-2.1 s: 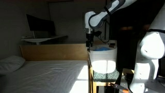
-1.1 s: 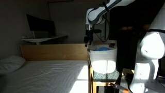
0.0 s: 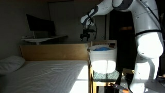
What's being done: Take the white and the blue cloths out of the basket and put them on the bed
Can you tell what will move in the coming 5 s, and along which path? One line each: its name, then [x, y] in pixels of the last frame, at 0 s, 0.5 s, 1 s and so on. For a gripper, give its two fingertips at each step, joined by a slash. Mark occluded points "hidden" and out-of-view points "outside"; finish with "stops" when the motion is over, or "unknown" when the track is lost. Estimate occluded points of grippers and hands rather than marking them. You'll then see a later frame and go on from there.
white printed cloth: [99, 50] [99, 50] [99, 50] [99, 50] [99, 50] [99, 50] [99, 50] [99, 49] [98, 48] [95, 43] [86, 37]
gripper: [87, 41]/[82, 41] [92, 41]/[87, 42] [98, 39]/[93, 40] [102, 42]/[97, 44] [102, 46]/[97, 48] [101, 49]/[97, 50] [101, 50]/[98, 51] [100, 51]/[99, 51] [100, 48]/[99, 49] [95, 41]/[94, 41] [87, 33]/[87, 33]

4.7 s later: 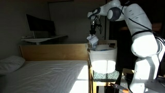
white printed cloth: [93, 41] [83, 35] [72, 32] [71, 32] [67, 41] [57, 49] [57, 55] [57, 56] [56, 68] [56, 80] [55, 89]
gripper: [93, 38]/[92, 38] [83, 31]/[83, 31] [73, 28]/[72, 27] [73, 28]/[72, 27] [68, 36]/[67, 36] [58, 42]/[56, 42] [58, 47]/[57, 47] [58, 49]/[57, 49] [49, 62]/[47, 62] [52, 79]/[51, 79] [54, 83]/[53, 84]

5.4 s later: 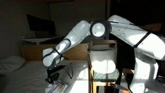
white printed cloth: [56, 89] [63, 90] stops
gripper: [55, 84]/[54, 85] [63, 91]/[62, 92] [63, 91]/[62, 92] [63, 91]/[61, 92] [66, 83]/[61, 89] [63, 67]/[57, 73] [68, 51]/[61, 55] [76, 44]/[70, 47] [83, 41]/[77, 43] [83, 41]/[78, 42] [88, 40]/[83, 41]

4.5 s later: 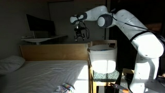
blue cloth: [103, 51] [103, 51] [103, 51] [103, 51] [103, 51] [103, 51] [103, 51] [104, 50] [99, 46] [94, 41] [90, 37]
gripper: [83, 41]/[78, 42] [89, 40]/[84, 41] [99, 44]/[94, 46] [105, 49]/[101, 52] [107, 49]/[103, 52] [108, 50]/[106, 52] [108, 52]/[108, 52] [107, 50]/[106, 51] [101, 42]/[101, 42] [97, 36]/[96, 36] [91, 33]/[91, 33]

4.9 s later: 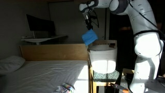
blue cloth: [90, 37] [88, 36] [86, 36] [80, 38] [75, 39] [73, 41] [69, 47] [66, 52] [66, 64] [68, 75] [68, 78]
gripper: [92, 33]/[91, 33] [89, 31]/[88, 31] [89, 32]/[89, 32] [82, 33]/[82, 33] [76, 33]/[76, 32] [75, 35]/[75, 34] [69, 44]/[69, 44] [68, 45]/[68, 45] [68, 56]/[67, 56] [69, 66]/[68, 66] [70, 68]/[69, 69]

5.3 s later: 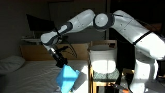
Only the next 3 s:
blue cloth: [67, 79] [52, 85] [62, 87] [65, 87] stops
gripper: [68, 69]/[67, 70] [55, 76]/[54, 77] [65, 80]/[64, 81] [72, 79]/[71, 80] [73, 71]/[70, 76] [70, 58]/[65, 63] [76, 53]/[71, 56]

